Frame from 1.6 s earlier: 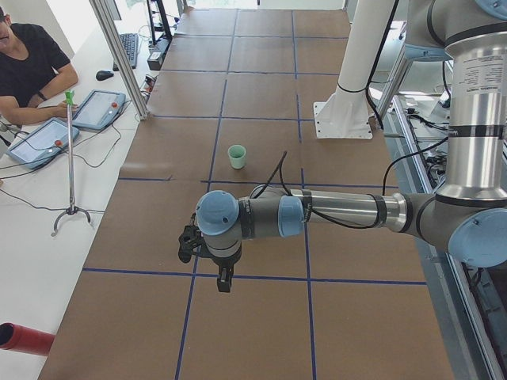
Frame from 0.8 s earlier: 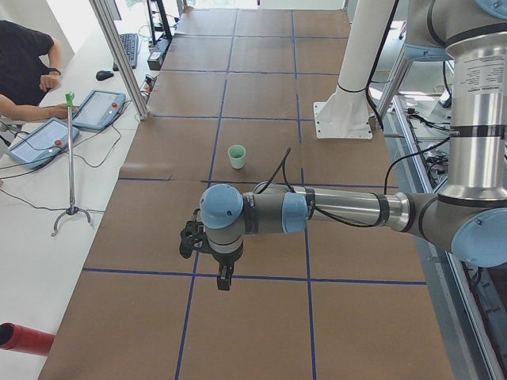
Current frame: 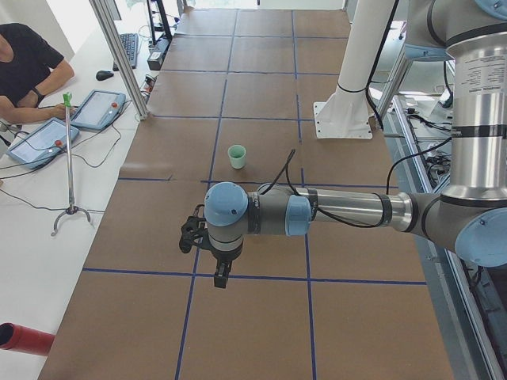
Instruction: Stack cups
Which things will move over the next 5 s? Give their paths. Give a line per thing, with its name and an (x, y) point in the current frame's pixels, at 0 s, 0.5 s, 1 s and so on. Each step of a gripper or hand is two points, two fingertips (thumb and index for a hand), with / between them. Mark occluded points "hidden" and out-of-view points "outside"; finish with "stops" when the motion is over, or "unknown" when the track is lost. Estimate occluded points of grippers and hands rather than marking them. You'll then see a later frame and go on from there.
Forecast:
light green cup: hidden hidden (241, 213) (241, 213) (241, 213) (241, 213) (238, 201) (235, 186) (226, 151) (229, 142) (234, 143)
human hand on the left: (21, 102)/(23, 108) (26, 105)/(28, 111) (30, 107)/(32, 112) stops
robot's left gripper: (223, 281)/(231, 251) (217, 262)/(224, 235) (227, 230)/(228, 206) (236, 226)/(235, 205) (238, 226)/(237, 205) (241, 227)/(240, 209) (242, 225)/(241, 216) (238, 194)/(238, 193) (228, 153)/(228, 152) (237, 142)/(237, 141) (238, 147)/(238, 146)

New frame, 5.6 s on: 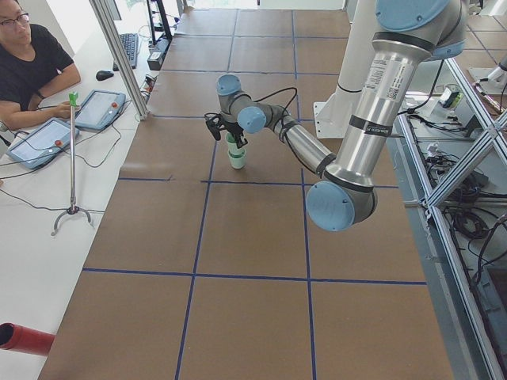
light green cup: (235, 143) hidden hidden hidden hidden hidden (237, 154) stops
robot's left gripper: (240, 148)/(240, 148) (241, 150)/(239, 146) (243, 155)/(239, 147) (238, 192)/(236, 181) (235, 243)/(236, 229) (233, 284)/(235, 266) (236, 281)/(237, 261) (234, 276)/(236, 256) (234, 277)/(236, 256) (233, 275)/(237, 247) (236, 279)/(240, 250)

